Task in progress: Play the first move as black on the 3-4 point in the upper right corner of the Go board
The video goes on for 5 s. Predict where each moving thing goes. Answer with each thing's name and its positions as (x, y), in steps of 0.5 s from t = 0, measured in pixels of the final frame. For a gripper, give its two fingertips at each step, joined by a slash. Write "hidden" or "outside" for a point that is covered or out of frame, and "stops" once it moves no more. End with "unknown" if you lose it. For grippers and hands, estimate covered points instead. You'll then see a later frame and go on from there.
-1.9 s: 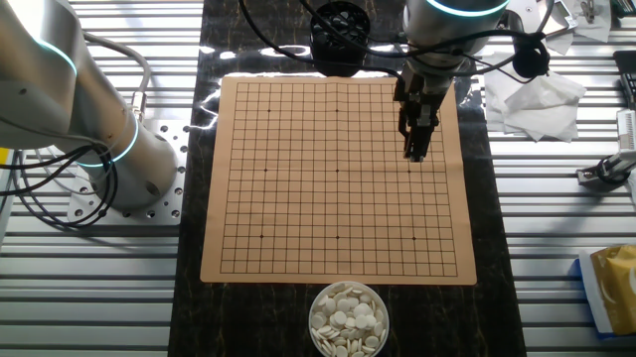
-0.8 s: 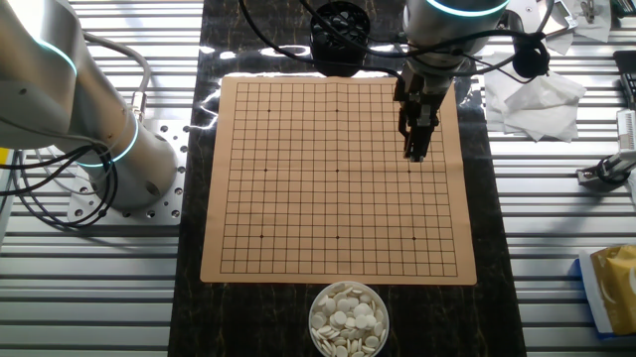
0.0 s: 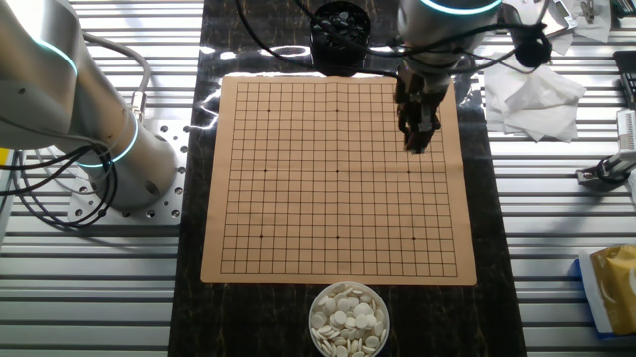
gripper: (402, 115)/(410, 148) (402, 120)/(406, 129) (402, 117)/(402, 117) (394, 103)/(394, 103) (385, 88)/(385, 88) (394, 76)/(394, 76) (391, 83)/(391, 83) (389, 86)/(389, 86) (384, 90)/(384, 90) stops

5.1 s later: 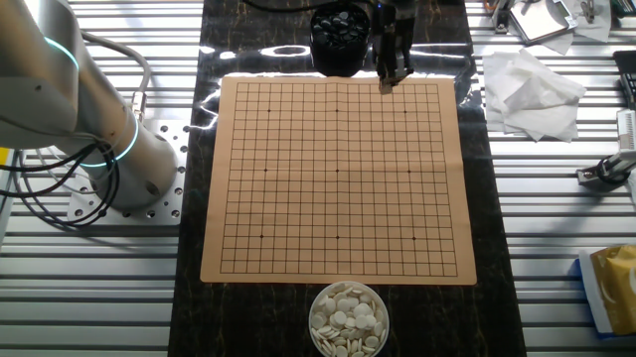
gripper: (385, 91)/(385, 91) (385, 91)/(385, 91) (387, 73)/(387, 73) (387, 67)/(387, 67) (387, 66)/(387, 66) (387, 66)/(387, 66) (387, 59)/(387, 59) (388, 34)/(388, 34) (385, 28)/(385, 28) stops

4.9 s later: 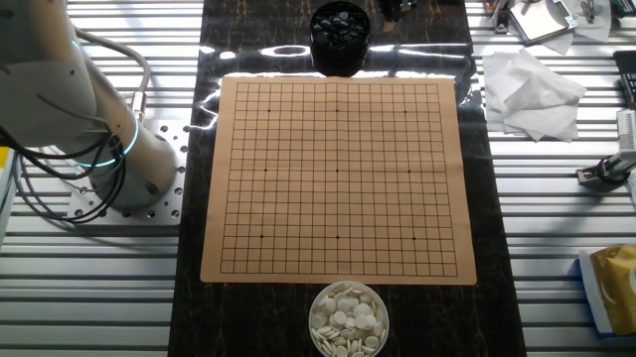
gripper: (387, 29)/(387, 29) (384, 21)/(386, 25) outside/(385, 7) outside/(382, 5) (379, 1)/(379, 1) (380, 1)/(380, 1) outside/(373, 0) outside stops

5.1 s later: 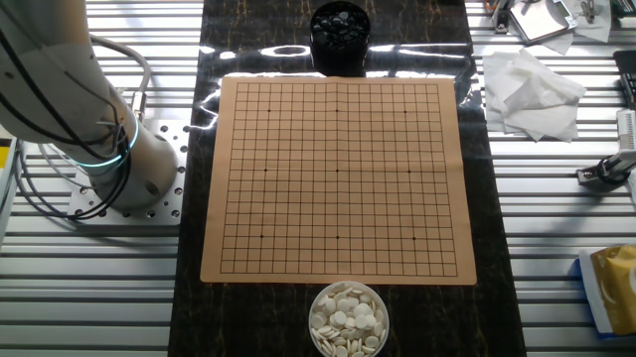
gripper: outside outside outside (357, 3)/(361, 8) (350, 20)/(350, 21) (346, 21)/(348, 29) (345, 23)/(347, 30) (345, 23)/(347, 31) (346, 22)/(347, 29) (348, 17)/(349, 25) (348, 19)/(351, 25)

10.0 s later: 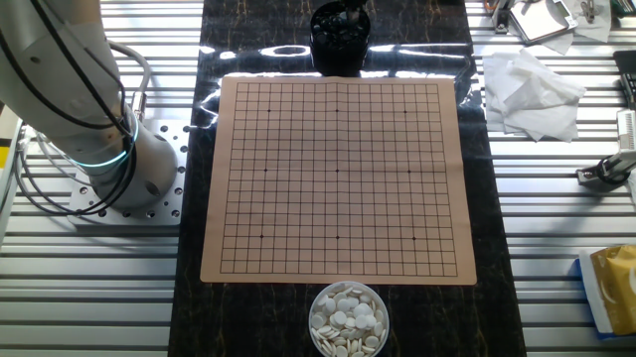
gripper: (352, 22)/(352, 22) (348, 22)/(348, 22) (337, 14)/(342, 17) (329, 13)/(335, 17) (327, 11)/(333, 15) (328, 13)/(334, 17) (330, 14)/(335, 18) (333, 14)/(338, 18) (335, 17)/(340, 21) stops

